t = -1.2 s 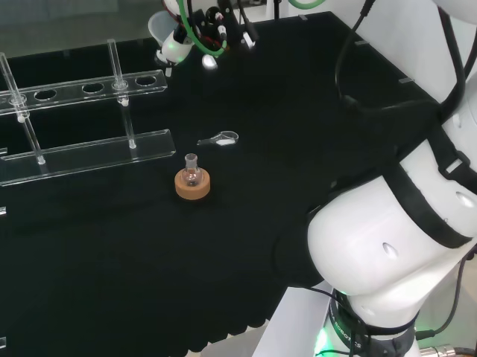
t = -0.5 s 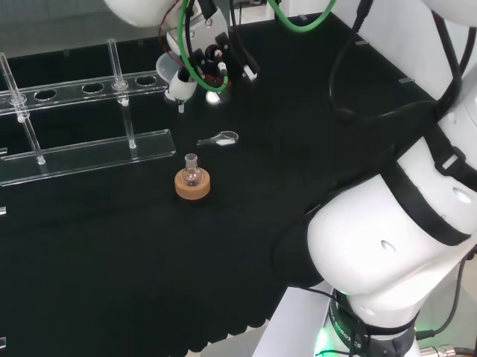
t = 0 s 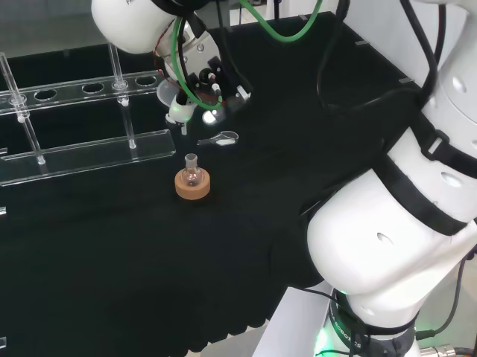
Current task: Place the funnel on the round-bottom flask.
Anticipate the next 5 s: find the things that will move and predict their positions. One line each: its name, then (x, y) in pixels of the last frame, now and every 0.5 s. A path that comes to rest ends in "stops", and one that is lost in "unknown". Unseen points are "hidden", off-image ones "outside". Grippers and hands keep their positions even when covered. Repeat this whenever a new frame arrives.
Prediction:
translucent plastic funnel: (177, 103) (180, 114) (182, 123) (184, 125) (185, 129) (186, 133) (187, 136) (184, 142) stops
robot's hand: (187, 98) (188, 110) (191, 118) (193, 121) (192, 124) (195, 130) (195, 131) (193, 135) (191, 140) stops

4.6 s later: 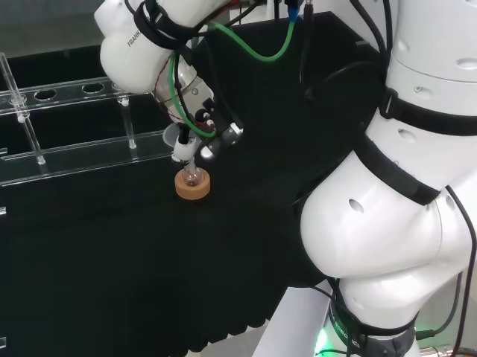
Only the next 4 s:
robot's hand: (190, 141) (192, 141) (194, 140) (194, 140) (194, 141) (190, 138) (186, 132) (190, 113) (207, 101)

